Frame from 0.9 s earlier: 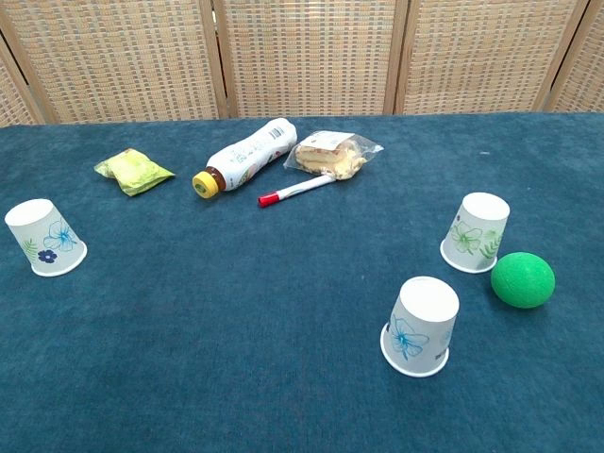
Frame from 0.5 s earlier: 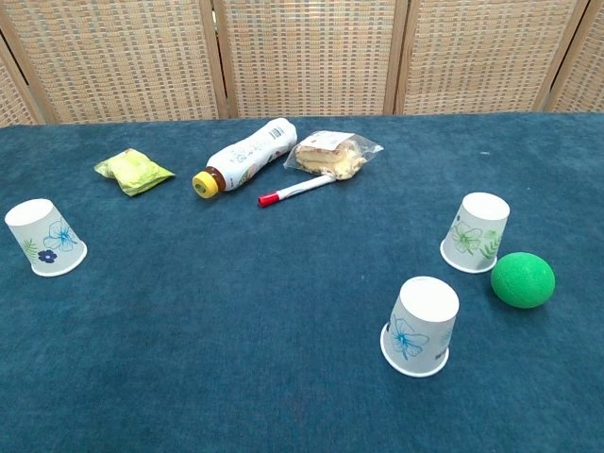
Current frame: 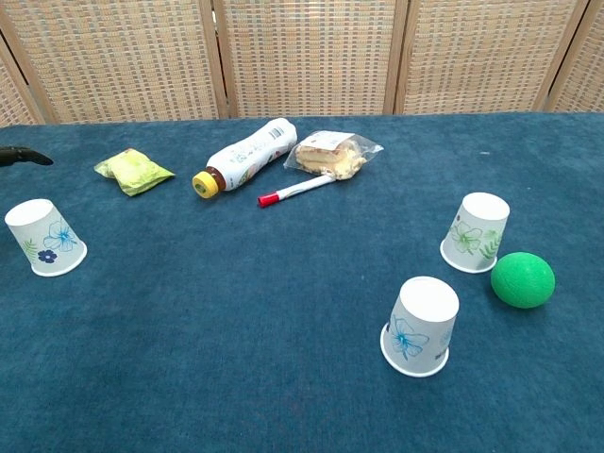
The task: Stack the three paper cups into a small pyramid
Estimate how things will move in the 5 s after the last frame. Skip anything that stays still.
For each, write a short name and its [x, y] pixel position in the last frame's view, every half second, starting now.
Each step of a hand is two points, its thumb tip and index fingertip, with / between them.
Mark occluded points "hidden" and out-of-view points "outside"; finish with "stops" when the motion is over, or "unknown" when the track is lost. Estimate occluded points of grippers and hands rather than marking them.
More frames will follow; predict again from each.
white paper cup with blue and navy flowers: [47, 238] [56, 235] [146, 243] [312, 331] [337, 332] stops
white paper cup with green flowers: [475, 233] [475, 233] [475, 233] [475, 233] [475, 233] [475, 233] [475, 233] [475, 233] [475, 233] [475, 233] [468, 202]
left robot hand: [0, 231]/[52, 162] [49, 253]/[67, 216] [136, 263]/[156, 223] [294, 353]/[329, 310] [317, 354]/[366, 311] [222, 229]/[303, 124] [16, 178]/[57, 63] outside outside outside outside
right robot hand: outside outside outside outside outside outside outside [538, 218]/[462, 139] [511, 243]/[445, 186] [509, 244]/[464, 204] [497, 215]/[463, 173]

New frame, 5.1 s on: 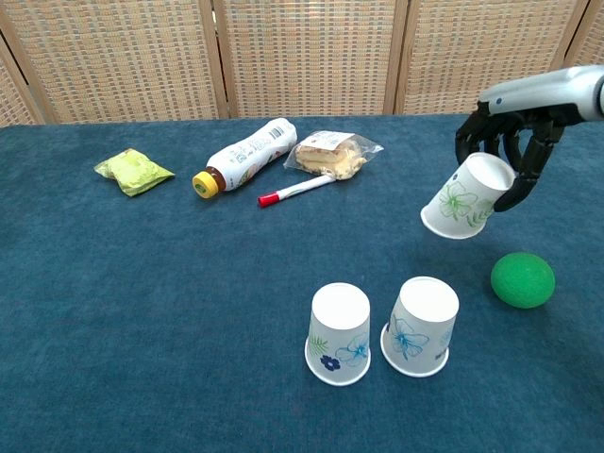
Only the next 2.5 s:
white paper cup with green flowers: [467, 196] [444, 223] [419, 256] [407, 276] stops
right robot hand: [494, 209]/[462, 167] [482, 235]/[430, 191] [458, 268]/[402, 221] [445, 285]/[389, 239] [472, 229]/[371, 146] outside

